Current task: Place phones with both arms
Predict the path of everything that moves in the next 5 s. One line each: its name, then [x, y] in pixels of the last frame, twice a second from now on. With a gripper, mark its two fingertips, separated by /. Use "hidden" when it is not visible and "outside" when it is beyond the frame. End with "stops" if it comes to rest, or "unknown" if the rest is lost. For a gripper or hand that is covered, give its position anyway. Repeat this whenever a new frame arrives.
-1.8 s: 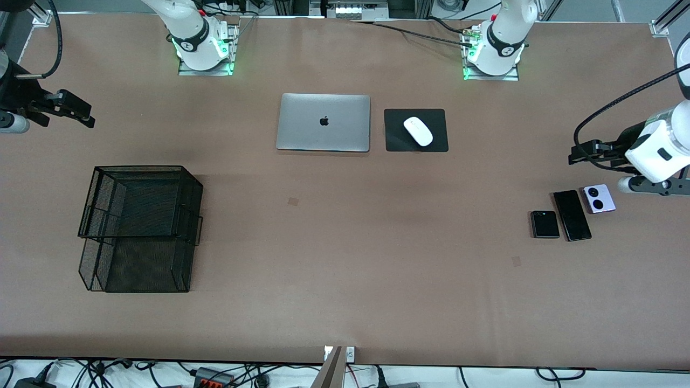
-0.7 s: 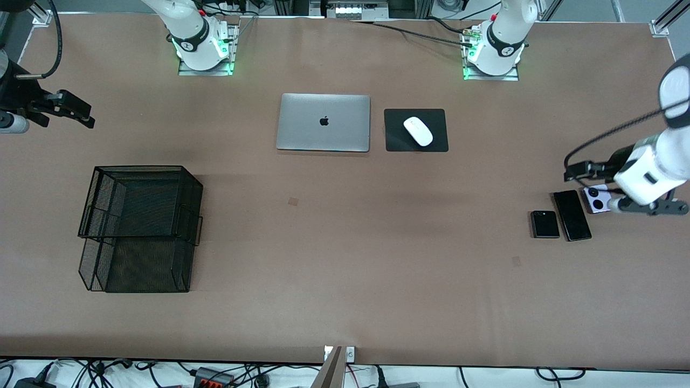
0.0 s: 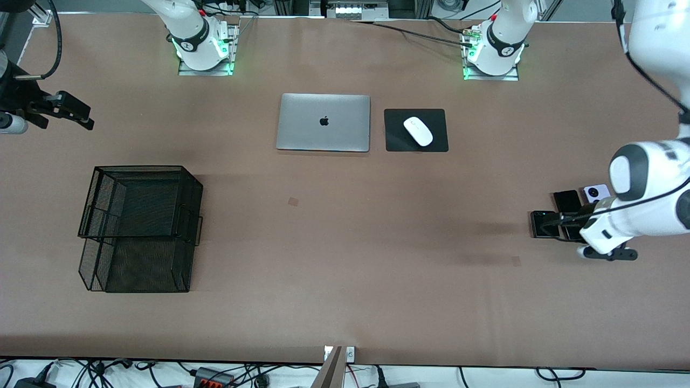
small black folded phone: [544, 224] [544, 224] [544, 224] [542, 224] [530, 222] [518, 221] [480, 215] [407, 202] [344, 206] [302, 211] [302, 212]
robot's left gripper: [545, 220]/[576, 222] [537, 228]/[566, 231] [537, 227]/[564, 229] [532, 224]/[558, 226] [530, 223]/[555, 225] [526, 224]/[548, 226] [470, 217]/[492, 217] [392, 203]/[414, 196] [333, 207]/[357, 201] [283, 215]/[306, 212] [294, 207]/[317, 209]

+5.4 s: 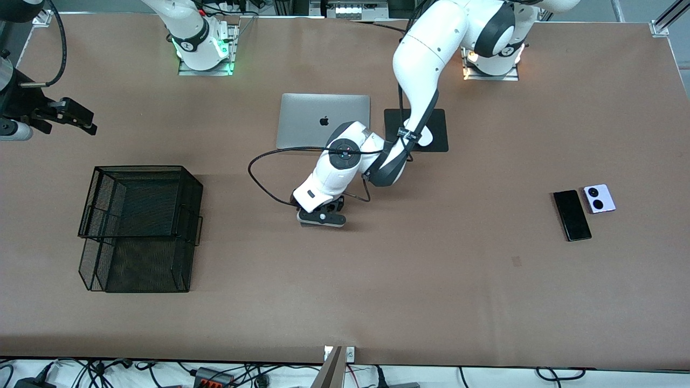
robot's left gripper: [297, 207]/[323, 210] [303, 219]/[333, 222] [408, 221]/[440, 224] [493, 218]/[523, 219] [531, 219]/[562, 222] [555, 221]/[585, 226] [565, 215]/[593, 218] [564, 215]/[590, 214] [560, 215]/[586, 214] [556, 214]/[582, 212] [545, 209]/[566, 207]
robot's right gripper: [51, 131]/[93, 132] [52, 131]/[93, 132] [77, 144]/[118, 142] [171, 176]/[208, 166] [230, 202]/[262, 188] [273, 210]/[303, 201] [294, 220]/[323, 212] [300, 225]/[327, 217] stops

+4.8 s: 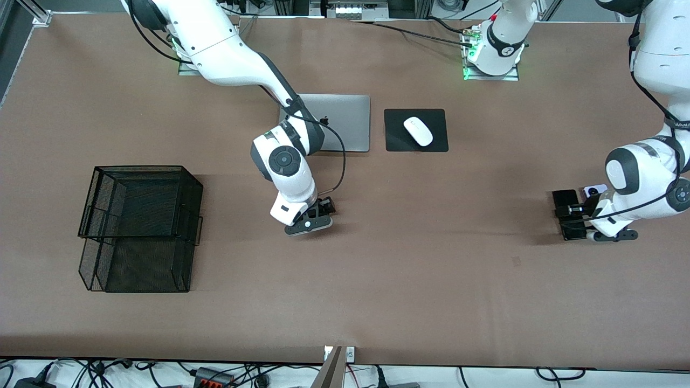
small black folded phone: [313, 213] [312, 213] [284, 213] [257, 213] [171, 193] [149, 188] [120, 196] [119, 201] stops
long black smartphone: [569, 214] [545, 209] [518, 206] [491, 203] [419, 198] [352, 207] [328, 216] [323, 214] stops
robot's left gripper: [557, 214]/[578, 212] [532, 207]/[552, 205] [518, 207]/[538, 204] [485, 204]/[503, 197] [407, 197]/[428, 190] [339, 207]/[362, 203] [313, 213]/[337, 212] [300, 204]/[323, 205] [306, 207]/[329, 209] [304, 208]/[332, 211] [349, 230]/[379, 232]
robot's right gripper: [298, 225]/[325, 218] [297, 224]/[325, 218] [297, 225]/[320, 220] [257, 225]/[284, 223] [152, 201]/[182, 204] [137, 194]/[165, 197] [105, 203]/[132, 205] [98, 212]/[124, 213] [90, 217]/[124, 217] [86, 213]/[123, 212] [110, 213]/[147, 211]

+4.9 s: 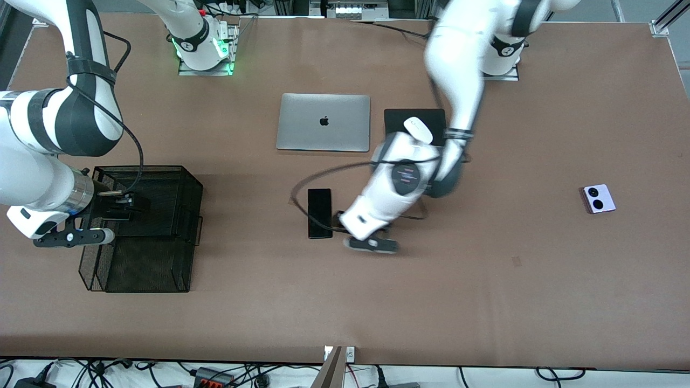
long black smartphone: [319, 213] [319, 213] [319, 213] [319, 213] [319, 213] [319, 213] [319, 213] [320, 214] [295, 220] [237, 212] [168, 198]
robot's left gripper: [338, 228]/[368, 231] [422, 226]/[451, 226] [509, 222]/[534, 225] [562, 217]/[586, 220] [586, 212]/[614, 215] [598, 207]/[626, 209] [594, 204]/[621, 204] [588, 200]/[615, 200] [589, 198]/[615, 197] [583, 198]/[609, 197] [581, 200]/[604, 199]
robot's right gripper: [109, 213]/[146, 211] [165, 217]/[202, 209] [250, 224]/[281, 214] [287, 220]/[316, 212] [299, 216]/[327, 210] [304, 216]/[332, 211] [304, 216]/[332, 212] [308, 216]/[330, 213] [290, 222]/[315, 221] [204, 206]/[234, 209] [145, 196]/[174, 196]

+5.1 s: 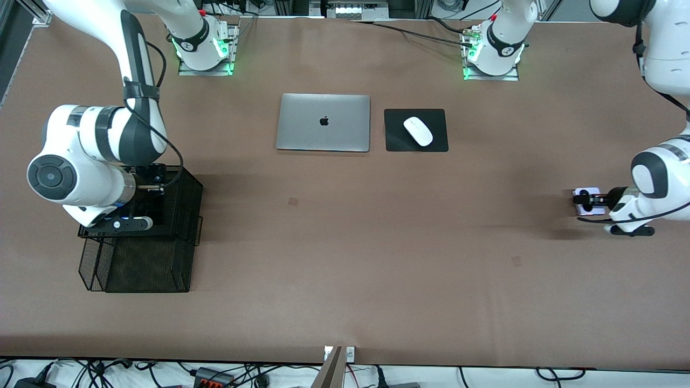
lavender folded phone: [589, 202] [523, 204] [417, 198] hidden hidden hidden [327, 221] stops
robot's left gripper: [576, 200]/[598, 200] [508, 201]/[533, 204] [403, 196]/[428, 199] [344, 207]/[370, 213] [318, 216]/[342, 222] [314, 213]/[338, 220] [311, 212]/[339, 220] [352, 233]/[382, 238] [429, 237]/[458, 237] [497, 221]/[529, 219] [579, 201]/[615, 194]
robot's right gripper: [136, 194]/[165, 193] [138, 194]/[165, 193] [137, 203]/[164, 202] [134, 206]/[168, 206] [109, 203]/[148, 201] [106, 203]/[145, 202] [121, 205]/[158, 203] [157, 214]/[192, 210] [216, 230]/[249, 223] [277, 233]/[306, 225] [305, 228]/[333, 222]

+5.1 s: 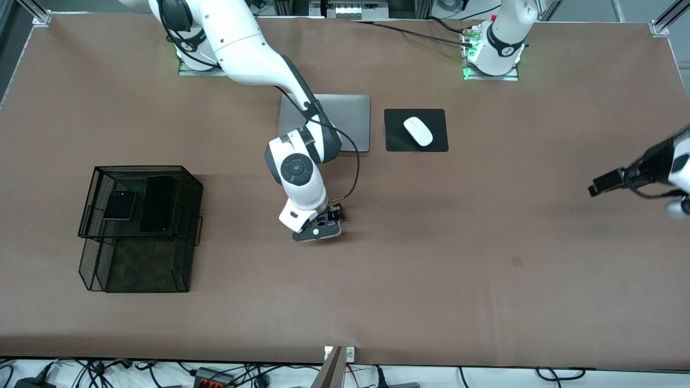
lavender folded phone: [327, 221] [327, 221] [327, 221] [320, 223] [299, 227] [239, 237] [173, 248] [118, 255] [132, 260] [139, 260] [142, 260]
robot's left gripper: [590, 192]/[627, 186] [574, 162]/[618, 160] [577, 145]/[620, 145] [579, 144]/[620, 145] [578, 145]/[619, 145] [580, 145]/[622, 145] [592, 146]/[632, 144] [579, 147]/[620, 148] stops
robot's right gripper: [306, 228]/[334, 223] [311, 227]/[340, 224] [313, 226]/[341, 223] [316, 228]/[340, 225] [279, 234]/[307, 234] [215, 241]/[246, 241] [150, 253]/[182, 250] [99, 260]/[131, 259] [118, 264]/[148, 264] [126, 264]/[153, 263] [122, 267]/[154, 266]

